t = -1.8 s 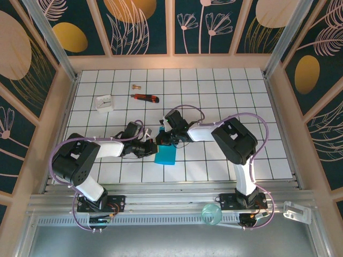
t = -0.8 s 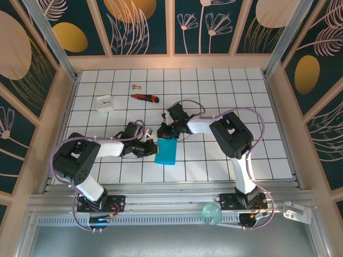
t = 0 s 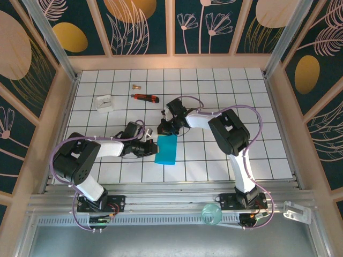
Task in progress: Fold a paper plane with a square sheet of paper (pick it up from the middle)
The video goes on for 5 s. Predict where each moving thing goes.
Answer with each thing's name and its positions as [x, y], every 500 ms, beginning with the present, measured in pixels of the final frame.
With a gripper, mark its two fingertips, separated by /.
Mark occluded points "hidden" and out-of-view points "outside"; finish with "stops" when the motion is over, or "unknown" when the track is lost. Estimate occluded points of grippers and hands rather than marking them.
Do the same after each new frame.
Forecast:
robot's left gripper: [157, 153]/[158, 153] [157, 153]/[158, 153] [157, 153]/[158, 153] [157, 153]/[158, 153] [157, 153]/[158, 153] [155, 151]/[158, 150] [159, 144]/[159, 144] [159, 146]/[159, 146] [160, 153]/[160, 153] [162, 158]/[163, 158] [163, 157]/[164, 157]
robot's right gripper: [159, 134]/[159, 134] [159, 130]/[159, 130] [165, 117]/[165, 117] [170, 118]/[170, 118] [160, 132]/[160, 132] [161, 135]/[161, 135] stops

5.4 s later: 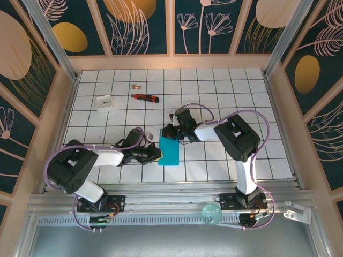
robot's left gripper: [162, 156]/[162, 156] [161, 158]/[161, 158] [160, 162]/[161, 162] [160, 166]/[160, 166] [157, 152]/[159, 151] [159, 147]/[162, 146] [164, 140]/[164, 140] [163, 133]/[165, 132] [165, 130]/[166, 130] [166, 131]/[168, 131] [168, 131]/[168, 131]
robot's right gripper: [163, 135]/[163, 135] [163, 135]/[163, 135] [163, 135]/[163, 135] [163, 135]/[163, 135] [163, 135]/[163, 135] [174, 134]/[177, 135] [178, 144]/[181, 145] [180, 143]/[184, 144] [172, 151]/[174, 151] [176, 147]/[178, 147] [176, 144]/[180, 144]

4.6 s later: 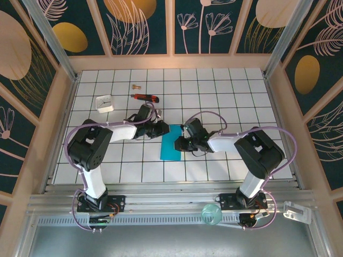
robot's right gripper: [176, 147]/[178, 147] [176, 143]/[180, 143] [182, 150]/[187, 152] [181, 156]/[186, 158] [179, 157]/[184, 158] [178, 156]/[183, 157] [179, 154]/[184, 156] [179, 154]/[184, 156] [179, 155]/[184, 156] [178, 154]/[183, 156] [177, 153]/[182, 155]

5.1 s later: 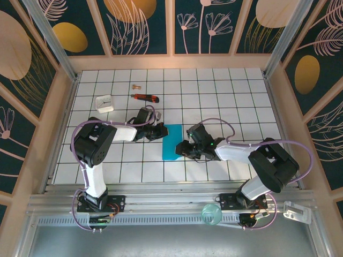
blue folded paper sheet: [173, 142] [173, 142] [173, 142] [173, 142] [173, 142] [173, 142] [173, 142] [174, 142] [174, 145] [177, 150] [180, 153]
robot's left gripper: [167, 134]/[168, 134] [167, 134]/[168, 134] [167, 134]/[168, 134] [167, 134]/[168, 134] [166, 133]/[170, 132] [170, 145]/[179, 150] [174, 148]/[182, 155] [179, 150]/[180, 151] [180, 152]/[180, 152] [182, 156]/[183, 156] [183, 154]/[183, 154]
robot's right gripper: [177, 152]/[181, 153] [177, 150]/[182, 152] [177, 149]/[181, 150] [177, 142]/[180, 143] [178, 139]/[179, 139] [178, 138]/[178, 138] [178, 138]/[178, 138] [179, 139]/[179, 139] [180, 137]/[183, 140] [181, 130]/[184, 132] [180, 137]/[182, 138]

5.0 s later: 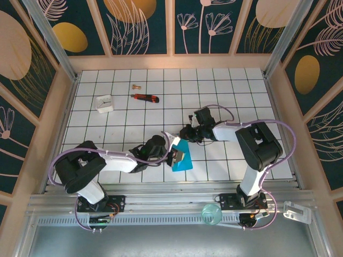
robot's left gripper: [183, 154]/[183, 154] [179, 152]/[179, 152] [177, 151]/[178, 151] [173, 150]/[173, 150] stops

